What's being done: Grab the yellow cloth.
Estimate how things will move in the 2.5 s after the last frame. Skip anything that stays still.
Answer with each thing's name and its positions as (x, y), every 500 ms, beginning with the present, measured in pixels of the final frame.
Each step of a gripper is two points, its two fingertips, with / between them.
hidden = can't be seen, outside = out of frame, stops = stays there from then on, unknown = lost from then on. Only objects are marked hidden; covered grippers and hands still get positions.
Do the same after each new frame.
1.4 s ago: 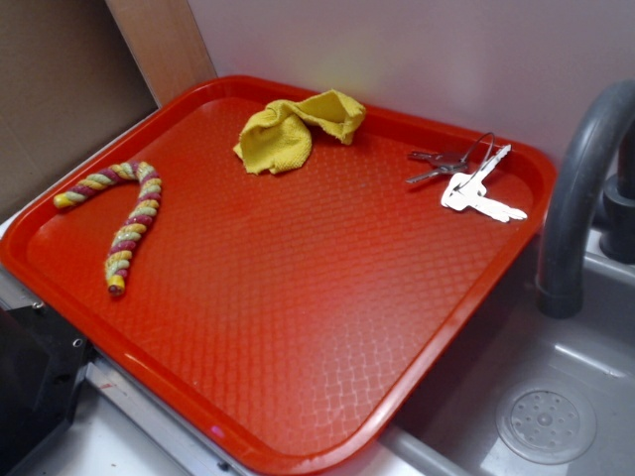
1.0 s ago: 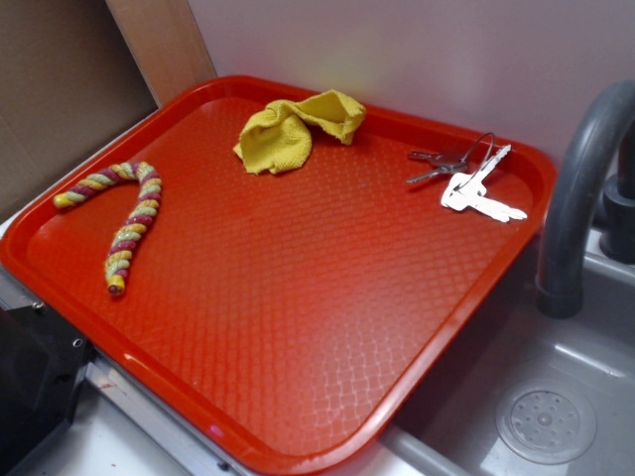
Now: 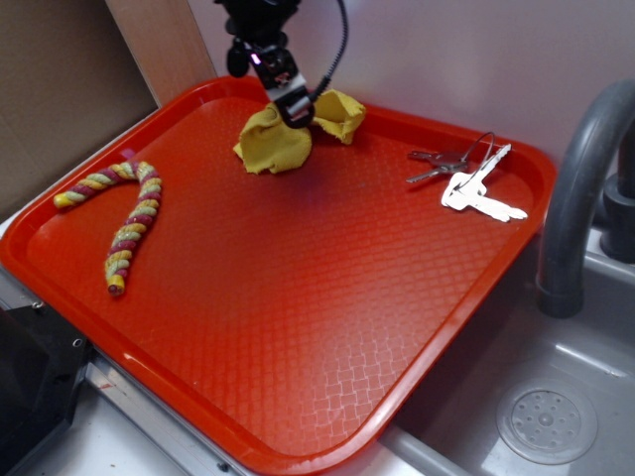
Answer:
yellow cloth: (294, 130) (294, 130) (294, 131) (273, 110) (238, 74) (210, 46)
robot's right gripper: (267, 61)/(294, 97) (273, 92)/(294, 131) (273, 93)/(295, 131) (293, 107)/(316, 136) (265, 103)/(275, 115) (226, 3)/(231, 8)

